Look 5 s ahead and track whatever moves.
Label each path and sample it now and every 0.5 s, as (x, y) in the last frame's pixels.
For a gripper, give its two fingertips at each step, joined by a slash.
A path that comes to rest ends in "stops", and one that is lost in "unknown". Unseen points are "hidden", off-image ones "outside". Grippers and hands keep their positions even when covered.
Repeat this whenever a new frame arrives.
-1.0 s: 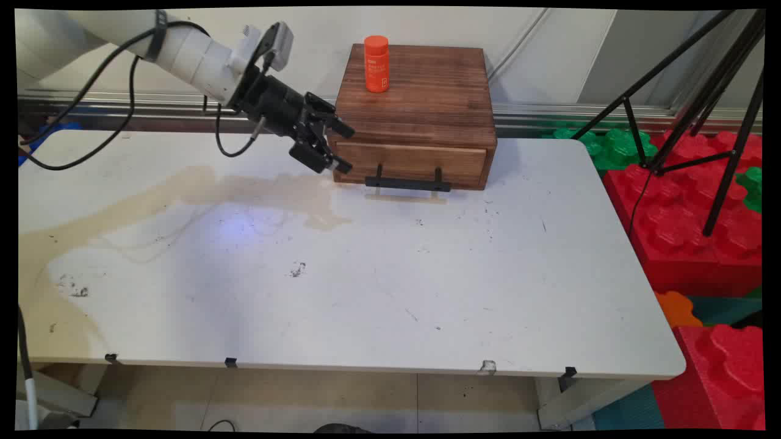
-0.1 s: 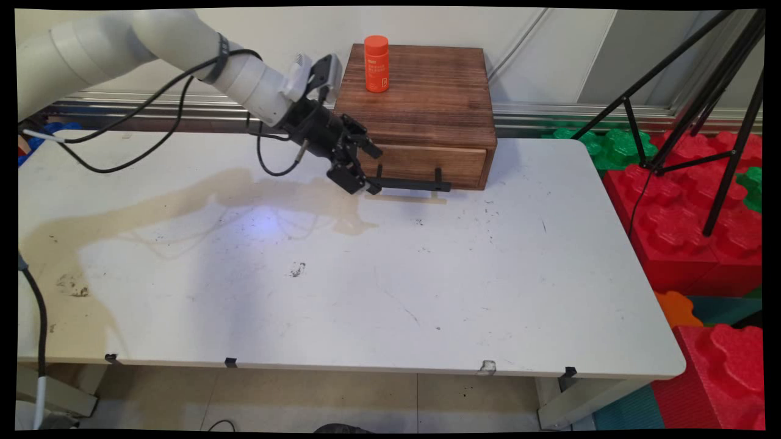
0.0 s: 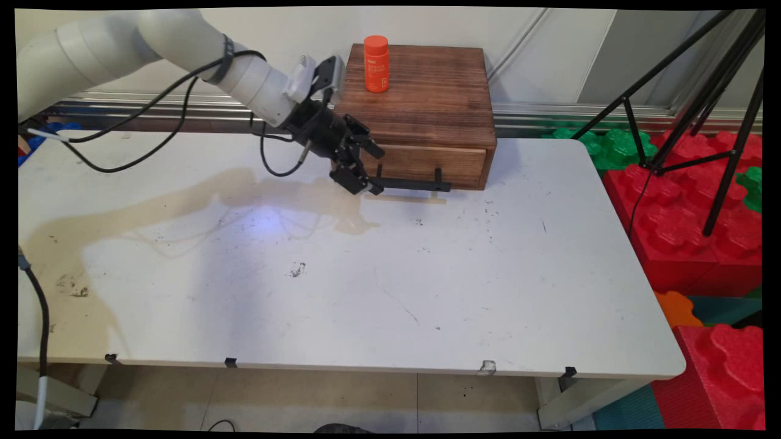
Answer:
wooden drawer with black handle: (411, 132) (411, 132) (411, 132) (411, 132) (411, 134) (411, 138) (411, 144) (411, 152) (411, 162) (411, 170) (411, 178)
blue cardboard box: hidden hidden hidden hidden hidden hidden (414, 149) (414, 157) (414, 167) (413, 175) (412, 183)
black robot gripper: (383, 155)/(382, 190) (392, 160)/(389, 197) (397, 169)/(392, 207) (397, 176)/(392, 214) (398, 180)/(392, 218) (400, 185)/(394, 224) (402, 193)/(394, 234) (401, 203)/(394, 245) (400, 216)/(390, 259) (398, 227)/(386, 271) (395, 238)/(381, 283)

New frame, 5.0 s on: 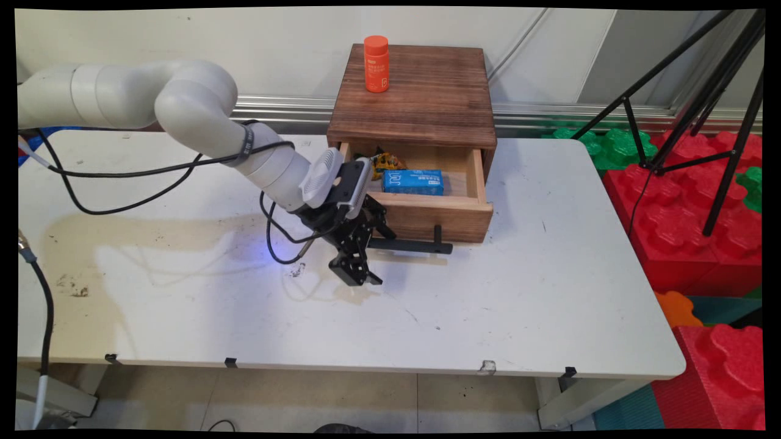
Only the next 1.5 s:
wooden drawer with black handle: (411, 178) (411, 186) (411, 195) (411, 202)
blue cardboard box: (412, 183) (412, 191) (411, 201) (411, 209)
yellow and green toy: (381, 163) (379, 171) (377, 179) (376, 187)
black robot gripper: (395, 238)/(381, 283) (394, 248)/(379, 295) (392, 261)/(377, 310) (392, 271)/(376, 322)

